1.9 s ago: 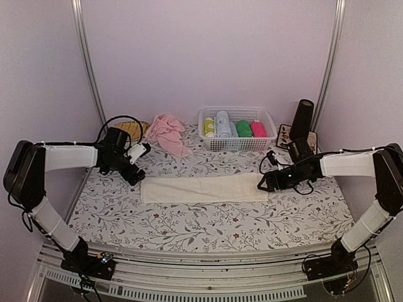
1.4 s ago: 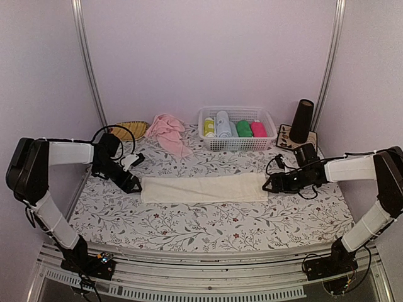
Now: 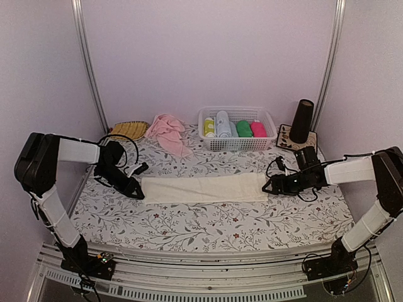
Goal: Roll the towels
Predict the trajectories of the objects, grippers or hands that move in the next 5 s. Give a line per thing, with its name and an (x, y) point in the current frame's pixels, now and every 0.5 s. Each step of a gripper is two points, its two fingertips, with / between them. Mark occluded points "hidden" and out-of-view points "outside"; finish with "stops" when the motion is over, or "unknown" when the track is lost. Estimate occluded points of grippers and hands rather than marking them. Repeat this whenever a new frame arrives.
robot's left gripper: (140, 196)/(143, 198) (142, 198)/(143, 199) (143, 196)/(143, 196) (142, 190)/(142, 190) (140, 190)/(140, 190) (138, 190)/(141, 191) (136, 190)/(141, 193) (136, 189)/(141, 192) (135, 188)/(140, 191) (135, 187)/(142, 191) (130, 164)/(143, 173)
robot's right gripper: (263, 189)/(275, 191) (260, 190)/(273, 191) (259, 191)/(272, 192) (259, 191)/(272, 192) (258, 194)/(271, 194) (257, 194)/(269, 194) (260, 193)/(265, 194) (262, 194)/(263, 194) (264, 195)/(265, 195) (264, 198)/(268, 198) (258, 170)/(271, 168)

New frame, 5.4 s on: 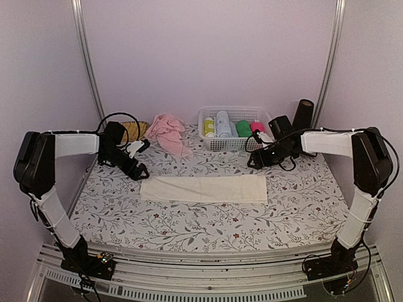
robot's left gripper: (136, 166)/(148, 177) (137, 171)/(150, 186) (135, 171)/(148, 186) (132, 168)/(145, 184) (132, 152)/(146, 167) (135, 158)/(148, 173) (133, 157)/(146, 172) (135, 161)/(149, 176) stops
robot's right gripper: (248, 165)/(261, 162) (255, 175)/(266, 172) (258, 177)/(267, 173) (260, 175)/(270, 171) (261, 174)/(274, 169) (264, 185)/(277, 182) (261, 188)/(272, 187) (261, 190)/(267, 190) (263, 192)/(264, 192) (264, 189)/(264, 189) (266, 190)/(266, 190)

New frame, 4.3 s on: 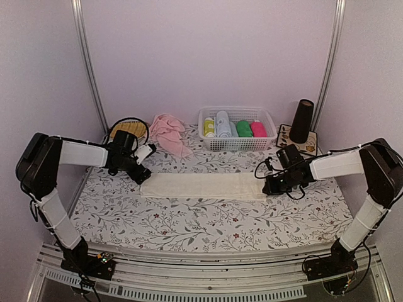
robot's left gripper: (135, 161)/(149, 176) (134, 163)/(147, 179) (134, 161)/(147, 177) (134, 160)/(147, 176) (133, 158)/(146, 174) (135, 151)/(148, 168) (156, 163)/(164, 179) (154, 172)/(161, 187) (152, 174)/(159, 188) (150, 173)/(158, 187) (148, 173)/(156, 186)
robot's right gripper: (263, 191)/(264, 191) (265, 191)/(266, 191) (265, 192)/(266, 192) (264, 197)/(265, 196) (265, 198)/(266, 197) (266, 188)/(274, 187) (234, 172)/(239, 173) (224, 171)/(228, 173) (233, 172)/(237, 174) (241, 177)/(247, 179) (254, 176)/(261, 179)

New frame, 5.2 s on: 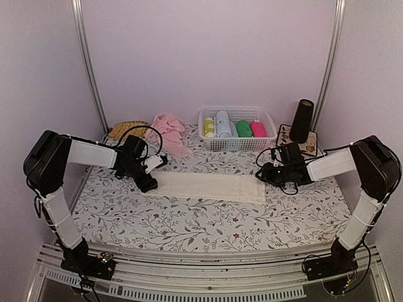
cream towel: (203, 186) (203, 186) (203, 186) (203, 186) (203, 186) (203, 186) (208, 186) (216, 185) (210, 184) (202, 182) (194, 182)
robot's left gripper: (147, 173)/(155, 187) (143, 161)/(154, 178) (140, 163)/(151, 179) (140, 163)/(151, 179) (141, 165)/(152, 181) (139, 164)/(151, 180) (139, 164)/(150, 181) (138, 163)/(150, 179) (138, 162)/(150, 179) (133, 160)/(146, 175) (131, 161)/(144, 175)
robot's right gripper: (256, 175)/(264, 177) (260, 175)/(267, 177) (262, 190)/(268, 191) (260, 193)/(267, 194) (261, 189)/(269, 191) (258, 188)/(262, 189) (268, 187)/(268, 187) (275, 176)/(275, 176) (242, 171)/(242, 171) (208, 165)/(209, 165) (189, 167)/(190, 167)

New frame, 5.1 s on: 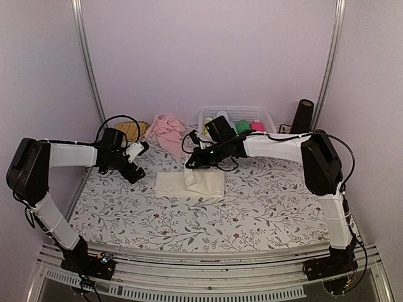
robot's left gripper: (131, 161)/(144, 175) (131, 161)/(144, 176) (131, 161)/(144, 176) (131, 161)/(144, 176) (131, 161)/(144, 176) (145, 152)/(157, 166) (156, 167)/(167, 177) (159, 170)/(168, 179) (163, 169)/(171, 175) (163, 176)/(171, 181) (162, 176)/(169, 181)
robot's right gripper: (187, 167)/(187, 167) (181, 173)/(182, 173) (176, 169)/(177, 169) (173, 174)/(174, 174) (166, 176)/(173, 177) (187, 160)/(198, 160) (215, 174)/(228, 173) stops

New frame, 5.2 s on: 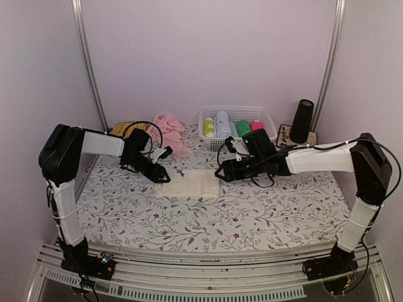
robot's left gripper: (163, 177)/(169, 181) (163, 178)/(167, 180) (164, 179)/(164, 180) (164, 167)/(164, 167) (159, 173)/(159, 173) (155, 169)/(165, 174) (157, 162)/(165, 165) (161, 169)/(167, 171) (164, 170)/(167, 171) (165, 170)/(165, 170) (164, 166)/(164, 166)

